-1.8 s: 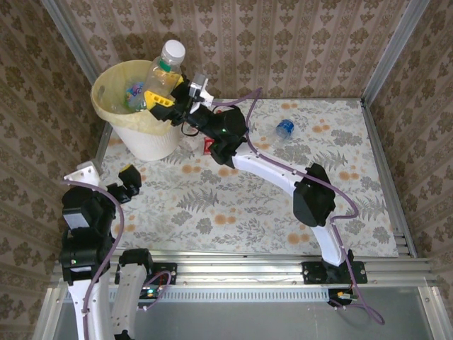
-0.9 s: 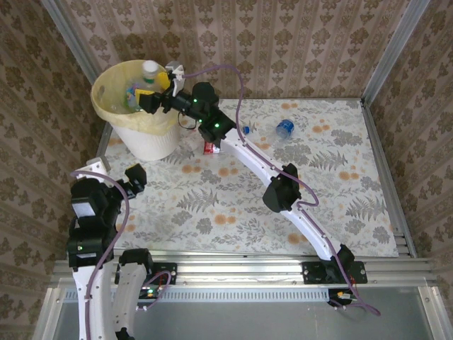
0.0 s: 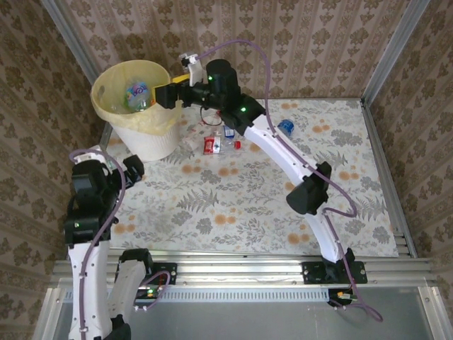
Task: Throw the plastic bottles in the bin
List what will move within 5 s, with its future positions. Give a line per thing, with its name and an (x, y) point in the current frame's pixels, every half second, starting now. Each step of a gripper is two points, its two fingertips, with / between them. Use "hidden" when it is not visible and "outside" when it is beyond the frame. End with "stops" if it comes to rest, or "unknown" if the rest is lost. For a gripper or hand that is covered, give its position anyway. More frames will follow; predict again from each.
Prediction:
clear bottle with green label: hidden (108, 146) (111, 141) (111, 141) (112, 140) (116, 136) (117, 138) (114, 137) (105, 123) (114, 73) (136, 65)
white bin with yellow liner: (138, 110) (138, 110) (138, 110) (139, 109) (142, 107) (150, 103) stops
robot's left gripper: (106, 172)/(133, 159) (81, 182)/(104, 162) (75, 167)/(94, 147) (93, 153)/(114, 140) (96, 147)/(118, 138) (106, 139)/(128, 133) (117, 139)/(130, 136) (112, 147)/(123, 144) (102, 144)/(116, 139) (102, 71)/(119, 70) (123, 62)/(148, 59)
robot's right gripper: (153, 90)/(173, 82) (187, 127)/(207, 114) (207, 145)/(226, 130) (210, 149)/(229, 135) (212, 152)/(231, 138) (212, 153)/(231, 139) (211, 155)/(229, 142) (215, 159)/(234, 147) (223, 161)/(242, 148) (228, 157)/(248, 144) (242, 149)/(264, 141)

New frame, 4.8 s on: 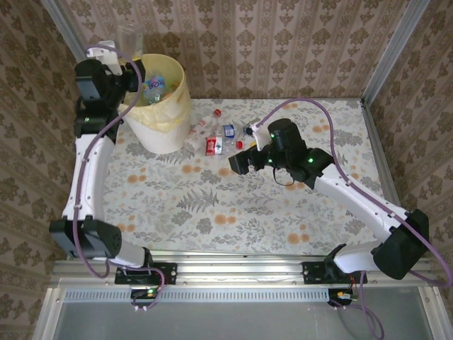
clear bottle with green label: (131, 47) (144, 92) hidden (134, 91) hidden (134, 91) stops
blue-label bottle with white cap: hidden (282, 132) (282, 132) (282, 132) (283, 132) (285, 127) (282, 121) (274, 116) (269, 119) (263, 121) (258, 123)
robot's left gripper: (122, 62)/(137, 61) (132, 73)/(158, 69) (102, 62)/(138, 62) (113, 76)/(147, 76) (150, 81)/(180, 86) (186, 93)/(210, 97) (214, 103)/(235, 107) (224, 106)/(244, 110) (241, 110)/(256, 117) (258, 121)/(271, 127) (260, 122)/(271, 126)
robot's right gripper: (231, 158)/(252, 146) (263, 129)/(285, 134) (265, 134)/(285, 142) (267, 130)/(287, 139) (273, 135)/(286, 140) (278, 139)/(290, 144) (270, 124)/(283, 126) (265, 126)/(278, 125) (261, 131)/(274, 127) (255, 135)/(268, 130) (249, 141)/(261, 135)

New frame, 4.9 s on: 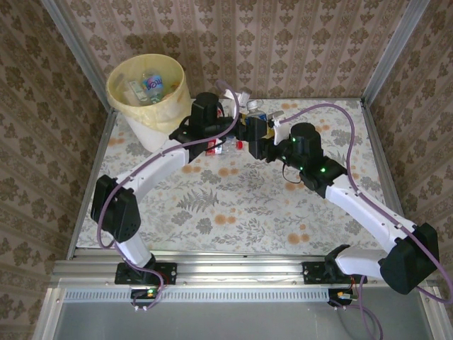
blue-label bottle with white cap: (258, 123) (258, 123) (258, 123) (256, 123) (246, 122) (231, 120) (186, 96) (150, 78) (133, 72) (116, 66) (121, 62)
robot's left gripper: (260, 122)/(272, 126) (262, 124)/(271, 126) (262, 123)/(271, 126) (262, 123)/(270, 126) (252, 122)/(260, 125) (234, 117)/(245, 122) (194, 95)/(210, 103) (128, 65)/(150, 69) (111, 59)/(136, 63) (102, 55)/(128, 58) (108, 41)/(132, 44)
robot's right gripper: (249, 140)/(261, 134) (249, 142)/(261, 136) (249, 142)/(261, 135) (248, 142)/(262, 135) (246, 144)/(268, 132) (250, 151)/(272, 139) (255, 160)/(277, 146) stops

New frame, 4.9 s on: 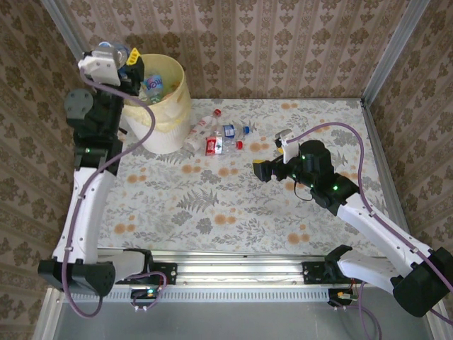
clear bottle with green label: (134, 91) (133, 96) (130, 98) hidden hidden (128, 98) stops
blue-label bottle with white cap: (115, 57) (144, 85) (153, 92) stops
robot's left gripper: (107, 47)/(132, 50) (122, 65)/(149, 64) (94, 42)/(131, 43) (148, 85)/(177, 93) (160, 116)/(187, 128) (159, 118)/(186, 129) (159, 120)/(186, 130) (160, 123)/(187, 134) (161, 123)/(187, 133) (164, 124)/(190, 133) (168, 123)/(193, 132)
robot's right gripper: (255, 161)/(277, 148) (256, 161)/(278, 147) (254, 162)/(277, 151) (241, 154)/(260, 145) (227, 150)/(243, 142) (225, 148)/(240, 140) (223, 153)/(236, 145) (223, 162)/(234, 155) (224, 163)/(232, 158) (226, 168)/(232, 164) (227, 173)/(233, 169)

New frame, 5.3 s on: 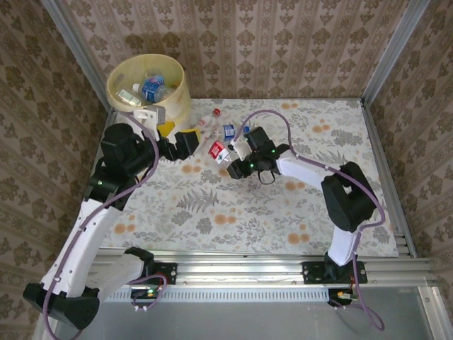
red-label bottle with red cap: (223, 156) (231, 143) (243, 132) (244, 131) (242, 133) (241, 134) (234, 134) (229, 135) (227, 135) (225, 135) (215, 129)
robot's left gripper: (175, 124)/(197, 131) (189, 127)/(210, 136) (217, 136)/(237, 148) (230, 135)/(248, 143) (232, 129)/(250, 133) (231, 133)/(248, 132) (225, 132)/(243, 130) (225, 131)/(238, 128) (226, 131)/(234, 129) (223, 129)/(230, 129) (213, 127)/(219, 127)
robot's right gripper: (229, 171)/(235, 167) (236, 161)/(243, 156) (247, 150)/(255, 144) (247, 150)/(255, 144) (248, 154)/(255, 148) (249, 152)/(256, 146) (244, 150)/(251, 142) (244, 146)/(250, 138) (241, 147)/(248, 138) (235, 157)/(245, 139) (235, 164)/(252, 141)

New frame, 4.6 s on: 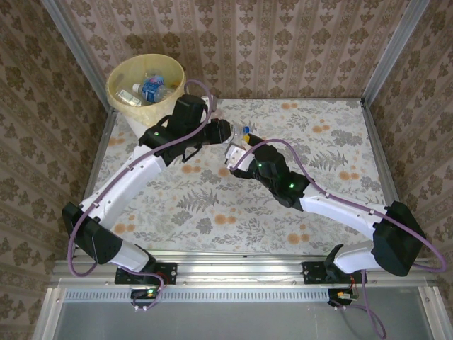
red-label bottle with red cap: (224, 135) (213, 127) (201, 120) (184, 108) (151, 84) (122, 61) (153, 74) (160, 76) stops
robot's left gripper: (222, 129)/(228, 129) (210, 126)/(217, 126) (203, 125)/(209, 127) (183, 116)/(189, 120) (143, 89)/(151, 92) (121, 66)/(128, 67) (123, 53)/(149, 53) (83, 38)/(119, 37) (86, 82)/(124, 86) (104, 120)/(138, 127) (112, 135)/(144, 140)
robot's right gripper: (233, 159)/(244, 139) (236, 165)/(254, 141) (246, 171)/(269, 149) (255, 176)/(279, 156) (257, 178)/(280, 158) (254, 177)/(277, 158) (255, 177)/(278, 157) (250, 172)/(273, 156) (236, 146)/(258, 135) (231, 134)/(247, 122) (226, 131)/(240, 120)

